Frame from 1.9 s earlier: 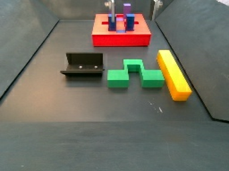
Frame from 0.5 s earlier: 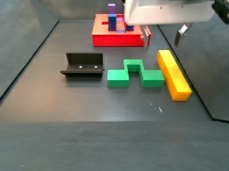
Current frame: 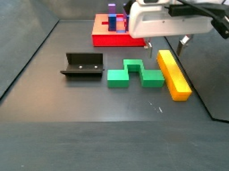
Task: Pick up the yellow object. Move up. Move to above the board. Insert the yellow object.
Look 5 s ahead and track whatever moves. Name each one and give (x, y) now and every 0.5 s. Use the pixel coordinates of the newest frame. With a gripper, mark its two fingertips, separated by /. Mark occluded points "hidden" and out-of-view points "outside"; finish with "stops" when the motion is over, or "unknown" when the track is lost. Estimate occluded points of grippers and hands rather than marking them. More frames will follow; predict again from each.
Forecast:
yellow rectangular bar: (173, 75) (173, 75) (173, 75) (173, 75) (173, 75) (173, 75) (173, 75) (174, 75) (173, 74) (174, 69) (176, 61)
gripper: (148, 56)/(176, 54) (157, 61)/(185, 60) (157, 64)/(184, 63) (158, 67)/(184, 66) (158, 70)/(184, 69) (159, 70)/(185, 70) (159, 71)/(185, 70) (163, 70)/(180, 70) (165, 69)/(177, 69) stops

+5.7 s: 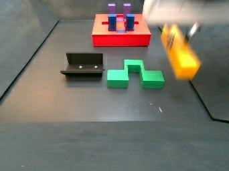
yellow rectangular bar: (179, 50) (199, 4) hidden hidden hidden hidden hidden (109, 1) (114, 5) (118, 6) (119, 6)
gripper: (171, 42)/(185, 42) outside outside outside outside outside outside outside outside (113, 1)/(122, 1) outside

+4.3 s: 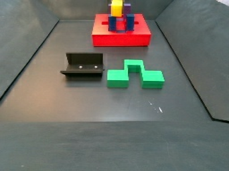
yellow rectangular bar: (117, 6) (119, 5) (119, 6) (119, 6) (119, 7) (120, 6) (121, 8) (121, 11) (119, 14) (119, 16) (120, 18)
gripper: (112, 1)/(121, 1) outside (115, 2)/(124, 2) (113, 4)/(122, 4) (113, 6)/(122, 6) (113, 5)/(122, 5) (115, 6)/(123, 6) (115, 9)/(123, 8) (113, 12)/(122, 11) (115, 14)/(123, 13) (115, 16)/(123, 16)

